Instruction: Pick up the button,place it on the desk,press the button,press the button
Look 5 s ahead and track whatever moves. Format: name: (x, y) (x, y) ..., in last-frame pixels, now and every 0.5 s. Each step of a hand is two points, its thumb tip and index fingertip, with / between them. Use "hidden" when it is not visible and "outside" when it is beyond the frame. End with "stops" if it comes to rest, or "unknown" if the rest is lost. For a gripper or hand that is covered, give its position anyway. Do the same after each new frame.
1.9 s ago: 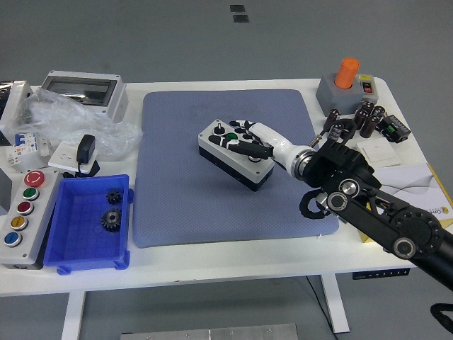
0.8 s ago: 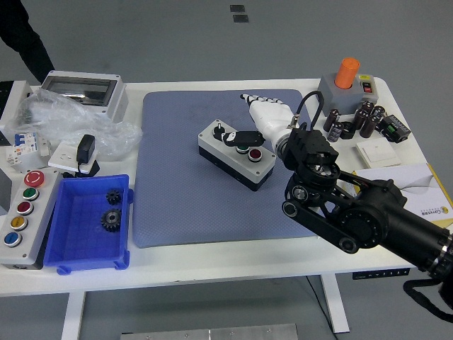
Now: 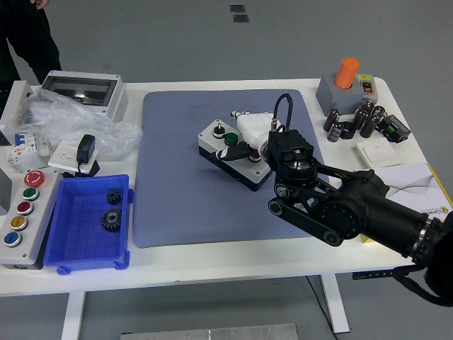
grey push-button box: (236, 154) (236, 154) (236, 154) (237, 154) (235, 156) (236, 158) (215, 172) (213, 178) (214, 180) (213, 182) (212, 184)
white and black robot hand: (216, 155)/(232, 114) (219, 161)/(240, 121) (226, 166)/(241, 125) (226, 169)/(240, 123) (226, 169)/(236, 127) (229, 174)/(238, 132) (212, 186)/(213, 145) (215, 193)/(211, 153) (217, 196)/(209, 155) (217, 198)/(206, 157) (215, 198)/(206, 159)

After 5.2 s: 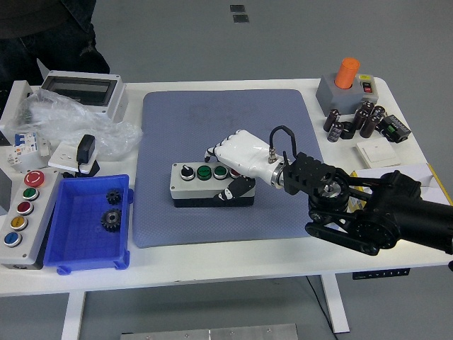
white and black robot hand: (215, 198)/(207, 159) (215, 197)/(198, 149) (218, 197)/(196, 149) (211, 198)/(189, 146) (201, 194)/(188, 139) (202, 180)/(196, 124) (230, 153)/(233, 93) (274, 200)/(263, 152) (270, 203)/(236, 162) (269, 204)/(240, 163) (268, 198)/(237, 155)

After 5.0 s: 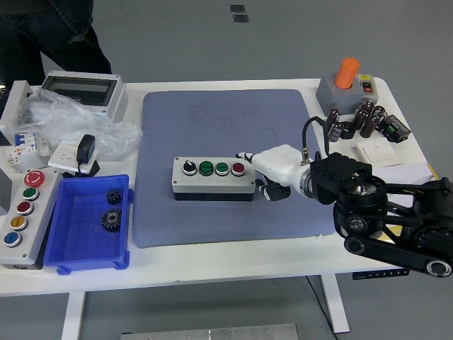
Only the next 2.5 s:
white and black robot hand: (268, 198)/(237, 155) (256, 119)/(251, 81) (306, 124)/(285, 91) (367, 80)/(319, 81) (389, 92)/(340, 93) (386, 70)/(345, 76)

